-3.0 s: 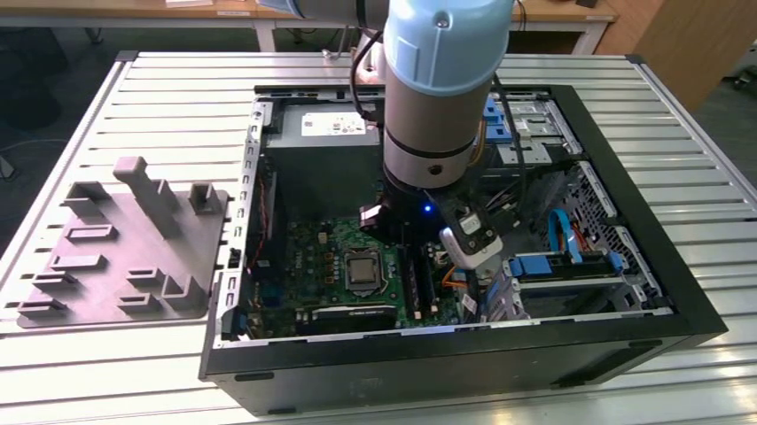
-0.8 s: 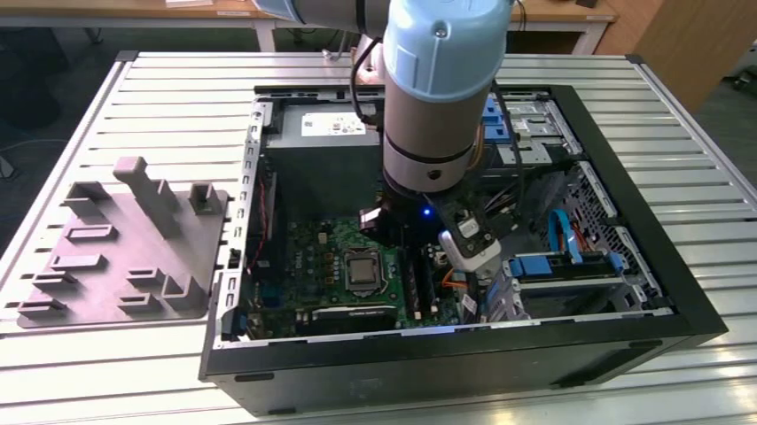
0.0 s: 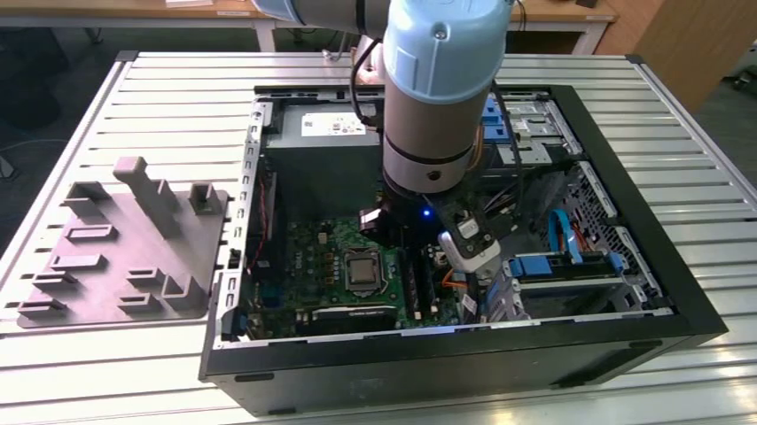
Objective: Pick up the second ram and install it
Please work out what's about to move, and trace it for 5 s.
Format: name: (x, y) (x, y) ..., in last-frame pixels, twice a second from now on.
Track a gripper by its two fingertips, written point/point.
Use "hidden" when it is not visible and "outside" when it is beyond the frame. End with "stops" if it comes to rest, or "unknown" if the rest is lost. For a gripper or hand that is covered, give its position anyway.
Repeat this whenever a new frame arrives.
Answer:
gripper: (413, 260)/(412, 261) (413, 261)/(412, 261) (413, 261)/(411, 261) (416, 258)/(409, 259) (418, 250)/(411, 250) (420, 243)/(412, 244) stops

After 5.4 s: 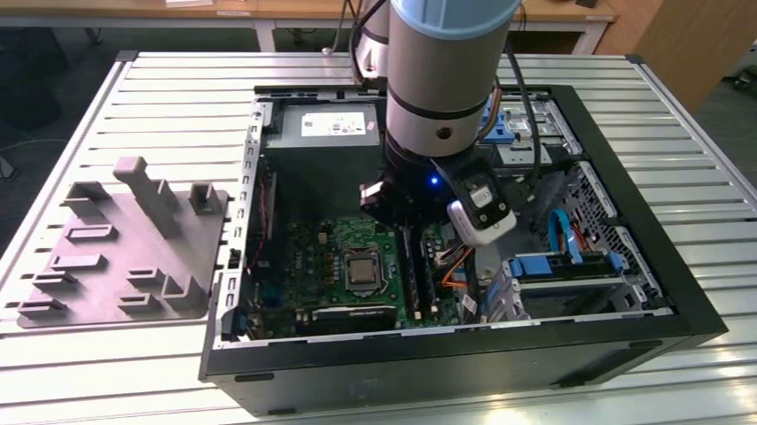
gripper: (416, 242)/(416, 242) (415, 237)/(415, 237) (415, 232)/(415, 232) (417, 231)/(417, 231) (416, 226)/(416, 226) (415, 224)/(415, 224) (414, 221)/(414, 221) stops

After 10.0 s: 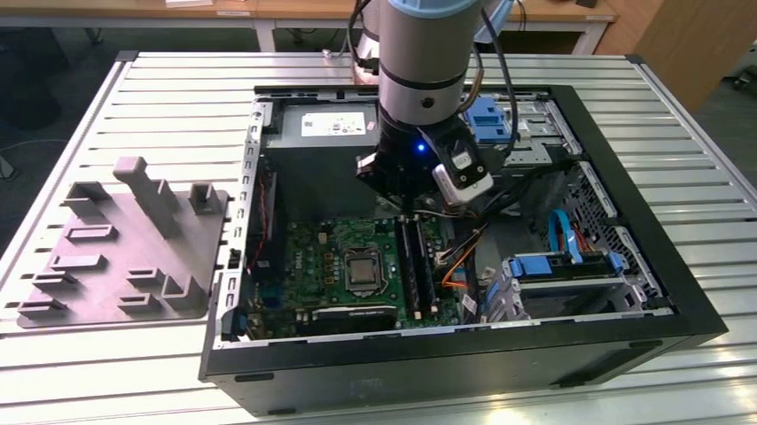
gripper: (409, 211)/(409, 211) (410, 217)/(409, 217) (411, 227)/(411, 227) (412, 238)/(412, 238) (414, 250)/(413, 250) (414, 259)/(414, 259) (414, 263)/(414, 263) (413, 267)/(413, 267) (414, 269)/(414, 269) (414, 272)/(414, 272) (417, 275)/(417, 275)

